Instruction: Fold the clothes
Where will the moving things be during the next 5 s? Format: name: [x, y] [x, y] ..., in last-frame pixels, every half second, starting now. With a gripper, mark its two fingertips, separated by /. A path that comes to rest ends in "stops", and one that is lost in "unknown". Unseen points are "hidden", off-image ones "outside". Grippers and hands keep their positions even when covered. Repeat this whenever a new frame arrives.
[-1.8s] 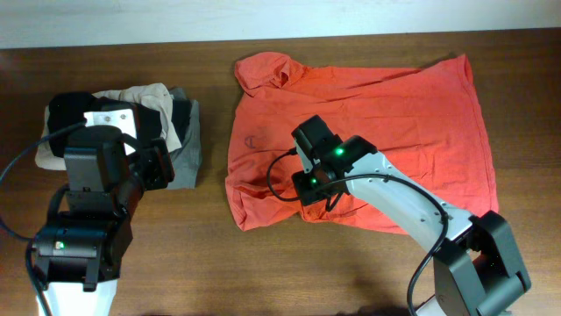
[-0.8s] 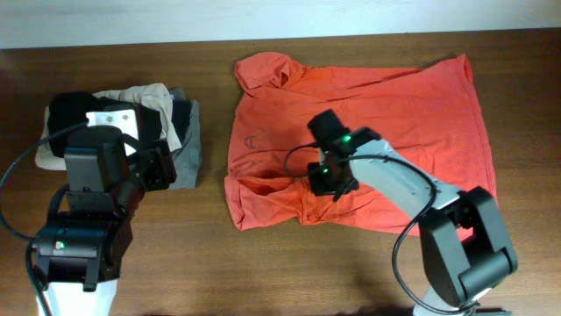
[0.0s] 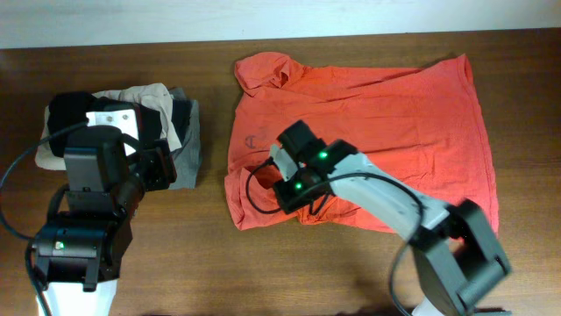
robot's left gripper: [130, 148]/[170, 143] [130, 148]/[170, 143] [130, 148]/[170, 143] [130, 148]/[170, 143] [149, 143]/[193, 147] [210, 195]/[238, 198] [224, 233]/[252, 214] [233, 234]/[250, 209] [251, 224]/[255, 217] [241, 223]/[243, 221] [229, 213]/[232, 211]
robot's right gripper: [279, 204]/[281, 203] [270, 182]/[273, 181] [272, 196]/[276, 194] [267, 194]/[270, 193] [274, 178]/[292, 172] [390, 162]/[418, 177] [417, 170]/[448, 195] [410, 178]/[440, 202] [410, 178]/[439, 201] [426, 176]/[455, 204] [460, 203]/[477, 236]

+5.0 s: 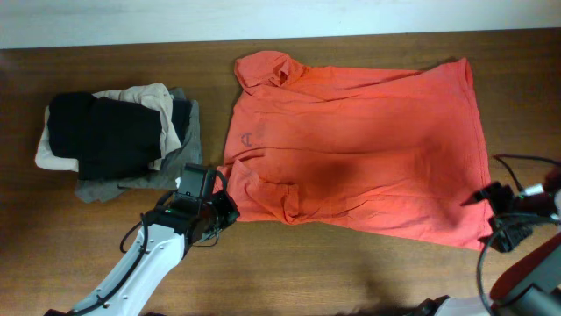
red-orange t-shirt: [359, 147] [359, 147] [359, 147] [359, 147] [358, 149] [354, 149] [354, 150] [354, 150] [355, 150] [357, 143] [357, 135]
robot's left gripper: [229, 213]/[232, 211] [228, 213]/[232, 211] [228, 212]/[233, 209] [229, 212]/[232, 210] [222, 211]/[225, 209] [213, 197]/[217, 196] [213, 233]/[240, 214] [219, 220]/[228, 210] [227, 213]/[227, 213] [225, 186]/[225, 185] [218, 155]/[218, 154]
robot's right gripper: [460, 203]/[477, 236] [479, 228]/[494, 264] [477, 236]/[486, 263] [476, 244]/[476, 245] [487, 234]/[487, 235] [485, 222]/[485, 222] [471, 213]/[471, 213] [471, 213]/[471, 214] [474, 221]/[475, 221] [481, 211]/[481, 211] [481, 185]/[481, 185]

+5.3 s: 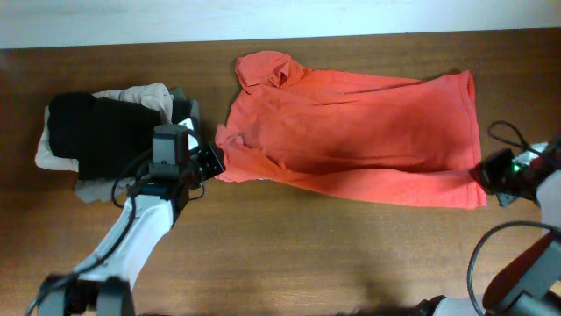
robot's left gripper: [220, 151]/[220, 151] [222, 142]/[223, 141] [224, 139]/[224, 139] [231, 141]/[234, 140] [229, 138]/[232, 137] [223, 139]/[238, 135] [217, 118]/[241, 119] [249, 144]/[250, 145] [249, 147]/[250, 148] [251, 133]/[253, 134] [250, 133]/[253, 134]
robot's right gripper: [469, 168]/[469, 168] [470, 153]/[470, 153] [479, 153]/[480, 153] [473, 151]/[474, 152] [468, 149]/[468, 150] [463, 145]/[464, 149] [465, 121]/[474, 137] [418, 155]/[418, 155] [384, 176]/[384, 176] [377, 158]/[377, 158] [380, 159]/[380, 159]

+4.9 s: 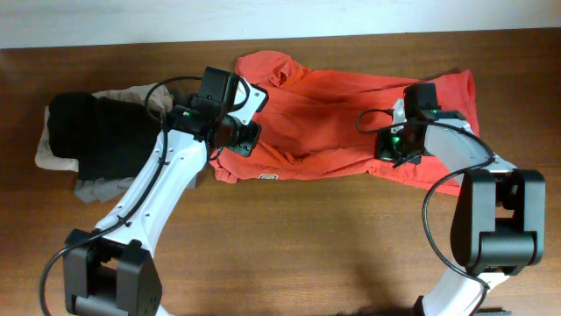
robot's left gripper: [250, 133]/[253, 134] [250, 132]/[253, 134] [245, 130]/[259, 137] [243, 131]/[259, 139] [243, 131]/[260, 139] [244, 129]/[260, 137] [244, 127]/[260, 136] [244, 124]/[261, 132] [243, 118]/[263, 129] stops
robot's right gripper: [379, 155]/[379, 155] [382, 174]/[382, 174] [384, 190]/[384, 190] [377, 182]/[377, 182] [375, 162]/[375, 162] [365, 163]/[366, 163] [332, 174]/[332, 174] [328, 179]/[328, 179] [331, 160]/[332, 160] [341, 150]/[341, 150] [340, 169]/[340, 169]

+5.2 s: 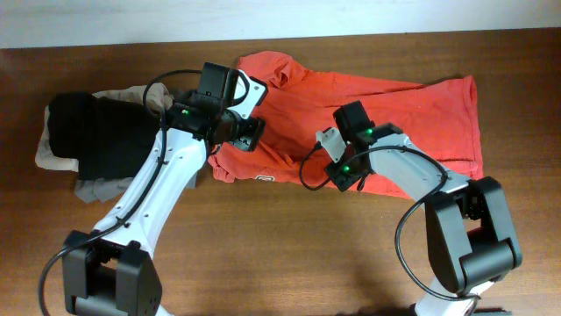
robot's left gripper: [239, 120]/[263, 131] [239, 120]/[263, 131] [239, 120]/[263, 131] [239, 120]/[263, 131] [239, 120]/[263, 131] [236, 137]/[260, 149] [248, 157]/[249, 158] [252, 135]/[254, 136] [246, 134]/[252, 137] [240, 134]/[246, 137] [239, 133]/[246, 137]
robot's right gripper: [337, 176]/[337, 176] [348, 155]/[349, 155] [362, 148]/[362, 148] [384, 169]/[384, 169] [375, 151]/[375, 151] [391, 143]/[391, 143] [395, 146]/[395, 146] [395, 148]/[395, 148] [393, 167]/[393, 167] [422, 196]/[422, 196] [443, 206]/[443, 206]

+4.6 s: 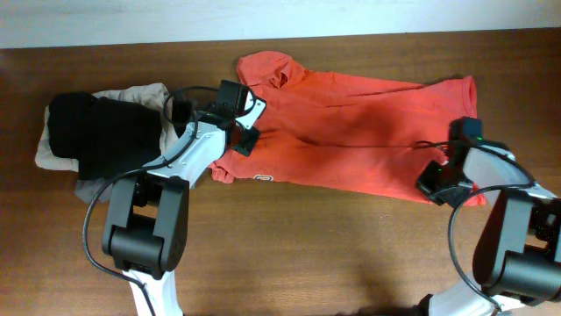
red-orange t-shirt: [353, 131] [355, 133] [355, 133] [355, 133] [359, 132] [363, 134] [365, 135] stops
robot's left gripper: [239, 134]/[245, 137] [238, 134]/[246, 137] [236, 114]/[255, 122] [241, 153]/[249, 157] [238, 148]/[248, 153] [228, 141]/[245, 149] [229, 172]/[252, 175] [228, 182]/[260, 170] [234, 180]/[255, 165] [236, 164]/[242, 160] [238, 139]/[238, 138]
robot's right gripper: [430, 198]/[430, 198] [446, 203]/[446, 203] [449, 180]/[449, 180] [432, 199]/[432, 199] [463, 205]/[463, 205] [466, 209]/[466, 209] [470, 186]/[472, 188] [423, 161]/[429, 165] [411, 162]/[417, 165] [408, 168]/[412, 171] [408, 168]/[412, 170]

